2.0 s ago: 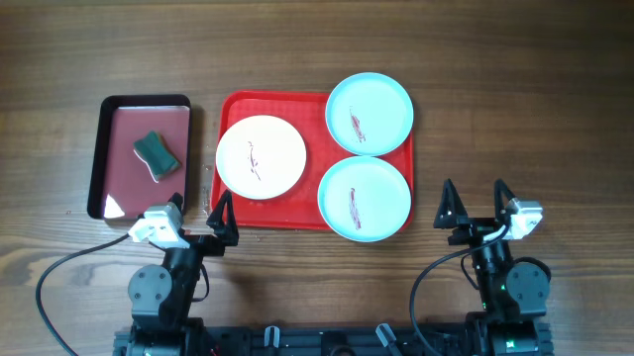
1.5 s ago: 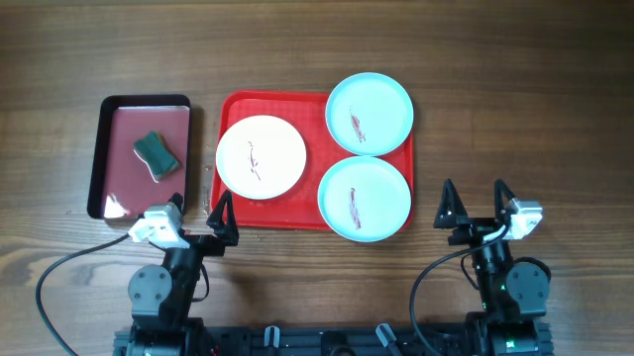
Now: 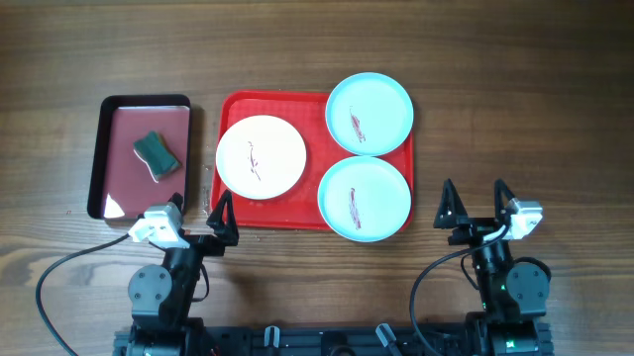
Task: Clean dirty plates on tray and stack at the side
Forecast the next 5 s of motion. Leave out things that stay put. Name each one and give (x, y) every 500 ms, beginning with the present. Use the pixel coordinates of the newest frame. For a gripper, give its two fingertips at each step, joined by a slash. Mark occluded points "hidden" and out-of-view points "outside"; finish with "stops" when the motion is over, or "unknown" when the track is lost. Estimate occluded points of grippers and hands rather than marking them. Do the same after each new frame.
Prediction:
green sponge: (157, 155) (157, 155) (157, 155) (157, 155) (157, 155) (157, 155) (158, 156) (163, 159) (159, 155) (196, 155) (245, 175)
robot's left gripper: (181, 194)/(226, 193) (181, 194)/(226, 193) (168, 166)/(221, 161) (175, 121)/(229, 110) (113, 155)/(158, 129) (109, 156)/(152, 128) (123, 150)/(155, 128) (161, 156)/(163, 154) (141, 140)/(141, 140) (207, 132)/(207, 132) (266, 170)/(266, 170)
robot's right gripper: (449, 180)/(497, 180) (450, 179)/(490, 182) (430, 151)/(480, 140) (395, 101)/(434, 102) (299, 139)/(318, 135) (306, 148)/(308, 148) (306, 147)/(307, 147) (306, 147)/(306, 146) (302, 148)/(302, 148) stops

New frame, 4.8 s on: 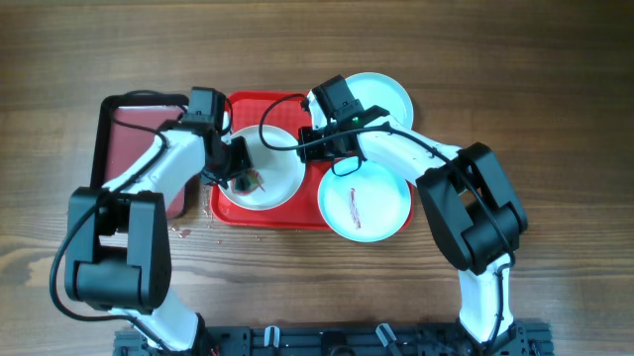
green sponge: (247, 182) (244, 164) (250, 181) (255, 193) (253, 181) (235, 167) (204, 153) (162, 143) (165, 147) (219, 144) (253, 155)
white plate: (261, 167) (261, 166) (261, 166) (261, 166) (261, 165) (262, 166) (267, 161) (278, 141) (281, 115) (272, 154) (266, 174)
robot's left gripper: (243, 170)/(243, 170) (239, 150)/(239, 150) (277, 168)/(277, 168) (264, 188)/(264, 188) (249, 189)/(249, 189) (238, 168)/(239, 167) (156, 112)/(156, 112) (152, 131)/(152, 131) (154, 136)/(155, 136) (211, 127)/(212, 127) (258, 149)/(258, 149)
robot's right gripper: (298, 152)/(299, 152) (299, 152)/(299, 152) (300, 152)/(300, 152) (300, 152)/(300, 152) (301, 154)/(301, 154) (301, 154)/(301, 154) (308, 163)/(308, 163) (313, 132)/(313, 131) (310, 105)/(310, 105) (313, 141)/(314, 141) (304, 159)/(305, 158)

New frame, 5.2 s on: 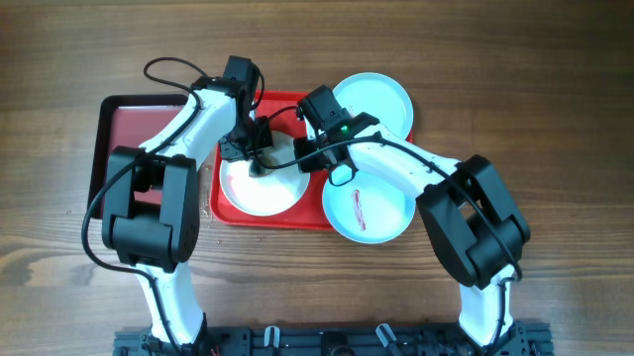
green sponge: (258, 164) (271, 170) (219, 143) (194, 131) (211, 142) (228, 144) (245, 146) stops
white plate: (265, 173) (265, 173) (277, 153) (287, 132) (293, 110) (368, 130) (443, 149) (463, 156) stops
light blue plate: (369, 200) (369, 200) (369, 200) (369, 200) (369, 200) (369, 200) (369, 200) (369, 200) (369, 200) (331, 197) (297, 191)
robot's left gripper: (260, 156)/(260, 156) (267, 164)/(267, 164) (229, 116)/(229, 116) (195, 136)/(195, 136) (213, 135)/(213, 135) (229, 135)/(229, 135) (247, 134)/(247, 134) stops
robot's right gripper: (304, 158)/(304, 158) (303, 159)/(304, 159) (303, 159)/(304, 159) (321, 109)/(321, 109) (316, 107)/(316, 107) (411, 99)/(412, 99) (502, 161)/(502, 161) (491, 162)/(506, 173) (402, 189)/(422, 192) (411, 204)/(411, 204) (329, 191)/(329, 191)

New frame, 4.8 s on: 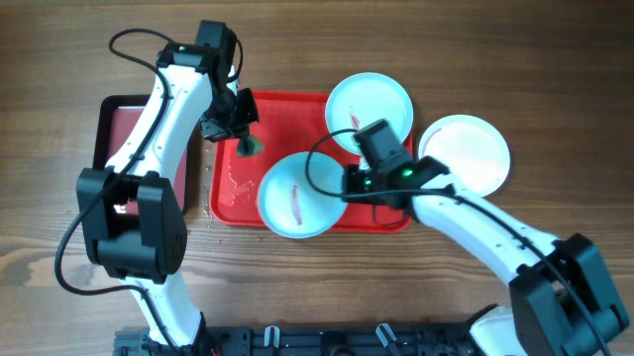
green sponge: (249, 146) (249, 146) (251, 161) (260, 186) (256, 177) (257, 189) (269, 195) (274, 195) (252, 177) (242, 140) (244, 148)
light blue plate: (302, 195) (289, 186) (279, 179) (276, 178) (272, 176) (274, 178) (275, 180) (275, 180) (276, 183) (288, 184) (329, 150)
robot's left gripper: (247, 134)/(247, 134) (247, 133)/(247, 133) (246, 138)/(246, 138) (268, 183)/(268, 183) (247, 169)/(247, 169) (276, 159)/(276, 159) (254, 198)/(254, 198) (276, 161)/(276, 161) (266, 180)/(266, 180) (233, 132)/(233, 132) (241, 140)/(241, 140)
robot's right gripper: (349, 186)/(349, 186) (320, 181)/(331, 182) (321, 175)/(321, 175) (319, 175)/(319, 176) (316, 176)/(317, 176) (318, 176)/(318, 176) (317, 176)/(317, 176) (317, 176)/(318, 176) (317, 176)/(317, 176) (333, 178)/(334, 178) (360, 137)/(360, 137)

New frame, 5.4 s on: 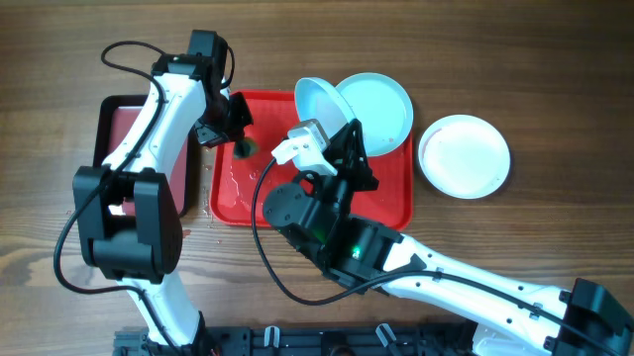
green sponge: (245, 148) (245, 148) (245, 147) (247, 149) (259, 160) (259, 159) (252, 155) (245, 150) stops
light blue plate: (328, 123) (308, 157) (289, 174) (277, 177) (278, 162) (285, 154) (308, 145) (331, 136) (341, 110) (359, 125) (444, 152)
robot's left gripper: (241, 137)/(242, 137) (242, 136)/(242, 136) (242, 136)/(242, 136) (242, 135)/(242, 135) (259, 170)/(259, 170) (254, 138)/(254, 138) (224, 115)/(224, 115) (239, 138)/(239, 138) stops
robot's right gripper: (357, 121)/(357, 121) (342, 150)/(343, 150) (306, 169)/(325, 166) (314, 161)/(315, 161) (320, 170)/(320, 170) (319, 168)/(320, 168) (327, 178)/(327, 178) (374, 132)/(374, 131) (380, 111)/(380, 111) (388, 141)/(388, 141) (506, 181)/(507, 181)

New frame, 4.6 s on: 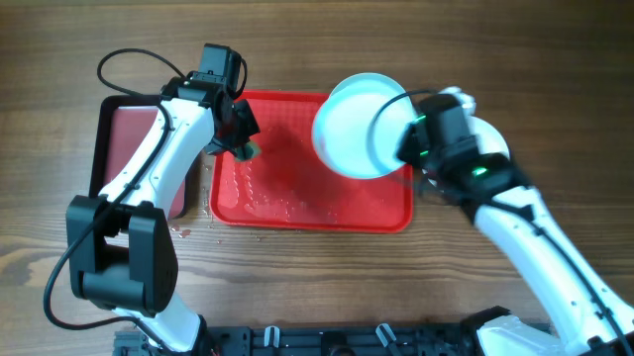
green sponge: (247, 150) (247, 150) (247, 150) (248, 150) (248, 150) (248, 150) (249, 149) (259, 157) (281, 159) (296, 179) (288, 191)
light blue plate: (364, 130) (464, 157) stops
light blue plate: (369, 115) (369, 115) (369, 115) (345, 143) (328, 162) (317, 158) (300, 151) (290, 154) (287, 156) (285, 161) (284, 164)
robot's left gripper: (241, 138)/(241, 138) (241, 138)/(241, 138) (242, 138)/(242, 138) (242, 138)/(242, 138) (242, 138)/(242, 138) (242, 138)/(242, 138) (242, 137)/(242, 137) (263, 129)/(263, 129) (291, 168)/(292, 168) (262, 170)/(262, 170) (304, 151)/(304, 151)
robot's right gripper: (421, 137)/(421, 137) (498, 180)/(507, 189) (397, 127)/(415, 136) (374, 171)/(375, 171) (350, 127)/(373, 119) (360, 164)/(361, 164) (332, 138)/(346, 140) (329, 158)/(330, 158) (327, 161)/(328, 161) stops

